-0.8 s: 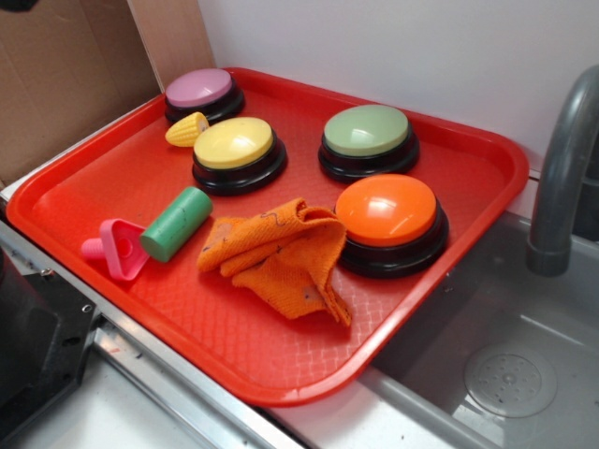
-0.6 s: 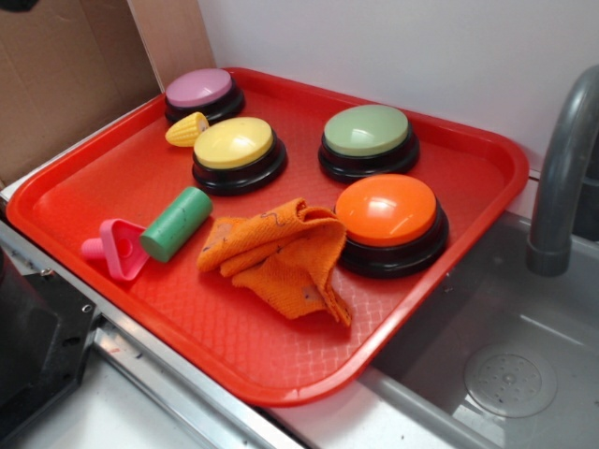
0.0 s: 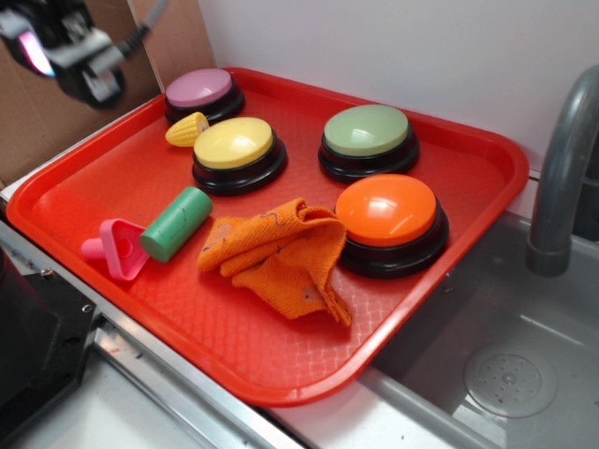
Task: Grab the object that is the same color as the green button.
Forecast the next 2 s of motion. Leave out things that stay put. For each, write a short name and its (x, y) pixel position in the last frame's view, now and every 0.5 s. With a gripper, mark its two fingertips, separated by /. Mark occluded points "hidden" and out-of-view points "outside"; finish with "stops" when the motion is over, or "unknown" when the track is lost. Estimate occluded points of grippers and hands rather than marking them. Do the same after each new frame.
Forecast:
green cylinder: (177, 224) (177, 224) (178, 225) (179, 217) (175, 184)
robot's right gripper: (63, 72)/(110, 94) (140, 164)/(193, 182) (164, 211)/(219, 227) (170, 228)/(210, 237) (180, 142)/(217, 158)

